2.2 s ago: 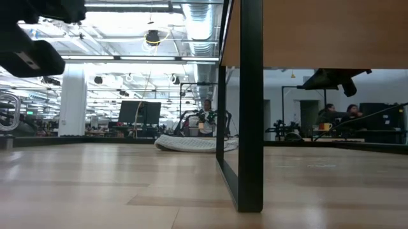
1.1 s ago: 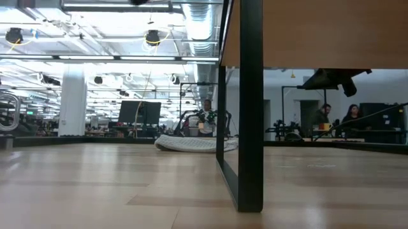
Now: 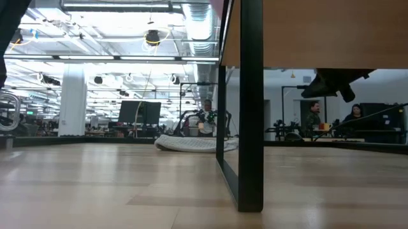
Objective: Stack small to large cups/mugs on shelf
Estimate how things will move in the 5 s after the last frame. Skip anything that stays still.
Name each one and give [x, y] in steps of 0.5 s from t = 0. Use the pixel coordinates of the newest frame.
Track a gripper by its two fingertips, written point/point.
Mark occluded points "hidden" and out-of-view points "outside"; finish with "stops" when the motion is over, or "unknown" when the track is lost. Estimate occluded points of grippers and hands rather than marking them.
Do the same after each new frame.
pink mug: [220, 3] hidden hidden hidden hidden [258, 83] [253, 112] [251, 118] [252, 121] [259, 126] [258, 128]
robot's left gripper: outside outside outside outside [245, 35]/[245, 35] [248, 74]/[248, 74] [245, 103]/[245, 103] [237, 111]/[237, 111] [238, 113]/[238, 113] [245, 118]/[246, 118] [248, 118]/[248, 117]

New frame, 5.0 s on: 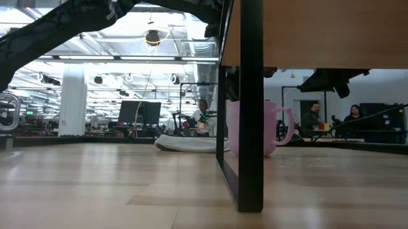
robot's left gripper: [247, 118]/[248, 117] [250, 117]/[251, 117] [250, 118]/[252, 117] [250, 113]/[255, 110] [254, 83]/[259, 77] [253, 4]/outside outside [223, 1]/outside [187, 4]/outside [171, 13]/outside [165, 18]/[168, 5]
robot's right gripper: [298, 92]/[299, 93] [298, 92]/[299, 93] [298, 92]/[299, 93] [298, 92]/[299, 93] [298, 91]/[299, 93] [293, 67]/[294, 70] [290, 51]/[291, 54] [290, 53]/[291, 56] [290, 54]/[291, 56] [288, 48]/[290, 56] [288, 46]/[291, 60]

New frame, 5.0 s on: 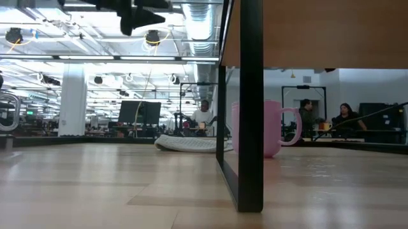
pink mug: [263, 128] [263, 128] [263, 128] [263, 128] [263, 128] [263, 128] [263, 128] [263, 128] [267, 127] [269, 113] [268, 81]
robot's left gripper: [165, 18]/[168, 5] [146, 34]/[149, 22] [141, 45]/[144, 34] [142, 45]/[144, 33] [141, 45]/[144, 34] [138, 53]/[141, 42] [136, 58]/[139, 48] [133, 63]/[136, 53] stops
robot's right gripper: [288, 46]/[291, 60] [288, 45]/[291, 59] [287, 41]/[288, 56] [282, 57]/[283, 70] [262, 67]/[264, 79] [270, 82]/[268, 92] [255, 98]/[255, 106] [250, 115]/[250, 121] [253, 122]/[253, 122] [256, 121]/[256, 121] [256, 84]/[256, 85]

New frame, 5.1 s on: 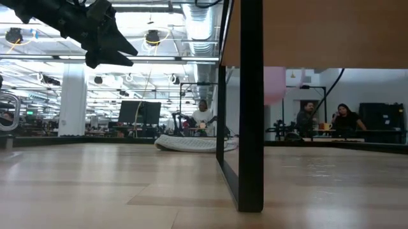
robot's right gripper: [258, 79]/[258, 79] [267, 33]/[267, 33] outside outside outside outside outside outside outside outside outside

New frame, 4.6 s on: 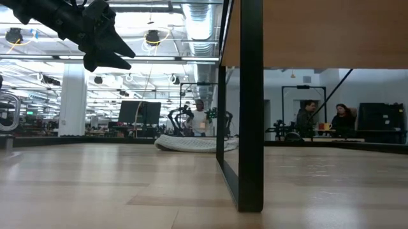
robot's right gripper: outside outside outside outside outside outside [310, 1]/[316, 12] outside [315, 2]/[323, 2] [330, 20]/[334, 22] [329, 37]/[331, 39]

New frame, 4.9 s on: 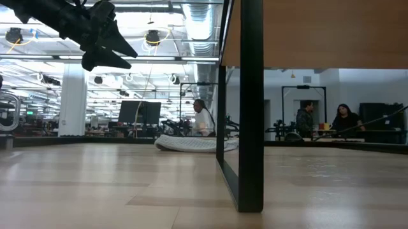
robot's left gripper: [131, 66]/[136, 55] [131, 66]/[136, 55] [131, 66]/[136, 56] [131, 66]/[136, 56] [131, 65]/[136, 57] [132, 52]/[130, 36] [115, 56]/[109, 38] [60, 62]/[43, 35] [7, 61]/outside outside outside
robot's right gripper: [328, 33]/[330, 36] [323, 33]/[325, 36] [311, 44]/[313, 47] [311, 51]/[311, 51] stops

